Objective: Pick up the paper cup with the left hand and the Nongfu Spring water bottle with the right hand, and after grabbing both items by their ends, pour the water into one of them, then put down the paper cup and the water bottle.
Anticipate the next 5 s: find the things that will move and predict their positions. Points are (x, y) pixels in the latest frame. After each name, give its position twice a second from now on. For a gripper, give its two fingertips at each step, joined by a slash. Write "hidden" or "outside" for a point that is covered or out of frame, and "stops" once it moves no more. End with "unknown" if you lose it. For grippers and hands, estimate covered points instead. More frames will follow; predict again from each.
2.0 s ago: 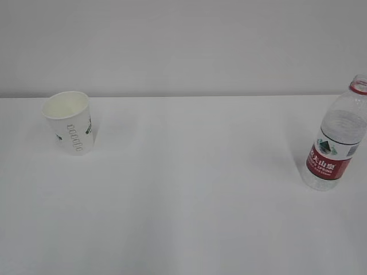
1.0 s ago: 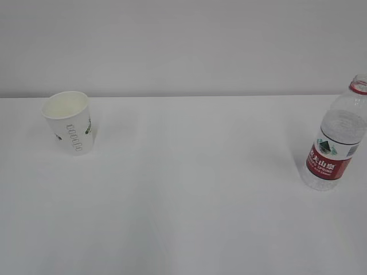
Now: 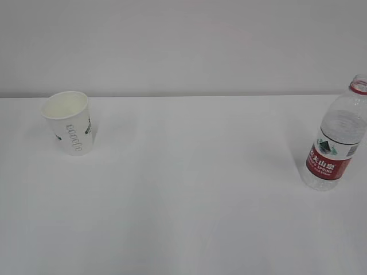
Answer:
robot's left gripper: outside outside outside outside outside outside outside outside outside/(10, 117) (1, 118)/(27, 121) (13, 130)/(38, 133)
robot's right gripper: outside outside outside outside outside outside outside outside outside (344, 119)/outside (337, 127)/outside

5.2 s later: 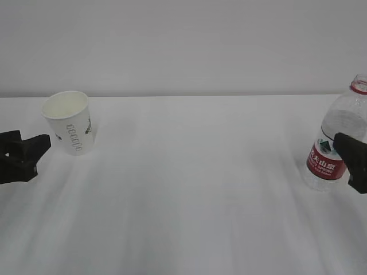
robot's left gripper: (21, 136)/(45, 139) (26, 151)/(49, 153) (33, 158)/(55, 162) (37, 171)/(59, 175) stops
robot's right gripper: (338, 141)/outside (350, 154)/outside (345, 176)/outside (344, 174)/outside (338, 156)/outside (326, 158)/(363, 158) (314, 159)/(349, 158) (309, 150)/(343, 150) (305, 149)/(338, 149) (308, 152)/(334, 151) (309, 151)/(333, 151)

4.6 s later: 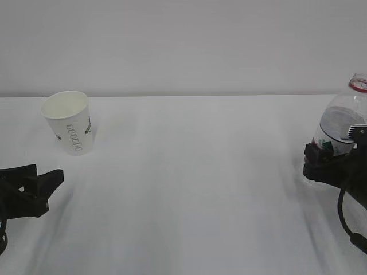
clear water bottle with red label: (336, 134) (336, 134) (339, 133) (347, 132) (354, 129) (357, 134) (358, 149) (357, 147) stops
robot's left gripper: (37, 170)/(59, 174) (37, 170)/(59, 174) (37, 170)/(59, 174) (37, 170)/(59, 174) (37, 170)/(59, 174) (37, 170)/(59, 174) (37, 170)/(59, 174) (34, 170)/(61, 174) (33, 168)/(62, 176) (35, 163)/(68, 173) (39, 166)/(72, 175)
robot's right gripper: (308, 152)/(333, 151) (309, 151)/(333, 151) (311, 153)/(335, 153) (326, 150)/(352, 149) (335, 135)/(362, 134) (338, 138)/(365, 136) (342, 155)/outside stops

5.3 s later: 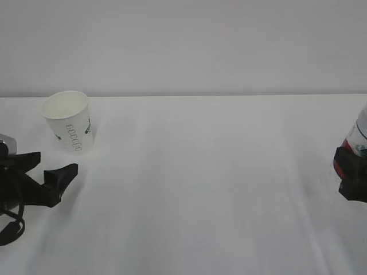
white paper cup: (70, 122) (70, 122) (70, 122) (70, 122) (70, 122) (71, 122) (71, 121) (84, 122) (97, 124) (115, 128) (151, 145)
clear water bottle with red label: (357, 146) (356, 142) (357, 142) (357, 142) (357, 142) (357, 142) (357, 142) (357, 143) (357, 144) (358, 147) (359, 160)
robot's left gripper: (41, 159)/(73, 169) (46, 151)/(78, 158) (51, 149)/(83, 155) (57, 147)/(87, 152) (59, 134)/(90, 139) (63, 133)/(93, 137) (65, 126)/(94, 129) (71, 125)/(96, 129) (87, 127)/(108, 131) (117, 128)/(137, 138) (161, 145)/(180, 159)

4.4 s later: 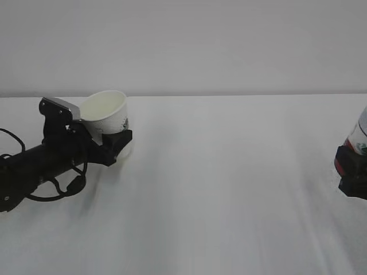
white paper cup: (108, 124) (144, 142) (179, 159) (215, 176) (240, 182) (265, 187) (281, 192) (284, 196) (286, 198) (285, 196) (281, 190)
clear water bottle with red label: (357, 144) (359, 158) (360, 171) (362, 184) (362, 178) (363, 171) (364, 167) (365, 167) hidden hidden hidden
robot's left gripper: (109, 126)/(129, 134) (153, 141)/(172, 154) (185, 159)/(204, 177) (216, 174)/(235, 196) (246, 193)/(264, 223) (272, 194)/(291, 226) (278, 192)/(296, 224) (281, 195)/(298, 227) (281, 196)/(299, 229) (280, 191)/(298, 223) (277, 188)/(297, 218)
robot's right gripper: (341, 153)/outside (341, 154)/outside (358, 154)/outside (362, 164)/outside (364, 153)/outside (364, 153)/outside (364, 154)/outside outside outside outside outside

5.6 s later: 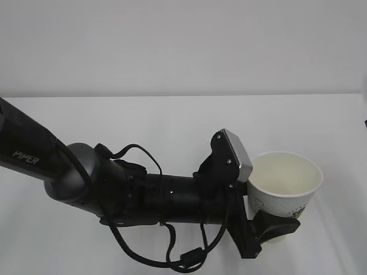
white paper cup: (282, 194) (288, 197) (291, 194) (292, 195) (294, 199) (296, 201) (295, 197) stops
clear water bottle with red label: (366, 89) (364, 82) (363, 83) (363, 84) (358, 97) (353, 112) (351, 118) (350, 125) (349, 131) stops
robot's left gripper: (277, 192)/(296, 223) (284, 195)/(301, 228) (288, 192)/(305, 226) (288, 191)/(305, 226) (291, 198)/(307, 234) (294, 198)/(309, 235) (293, 194)/(309, 230) stops

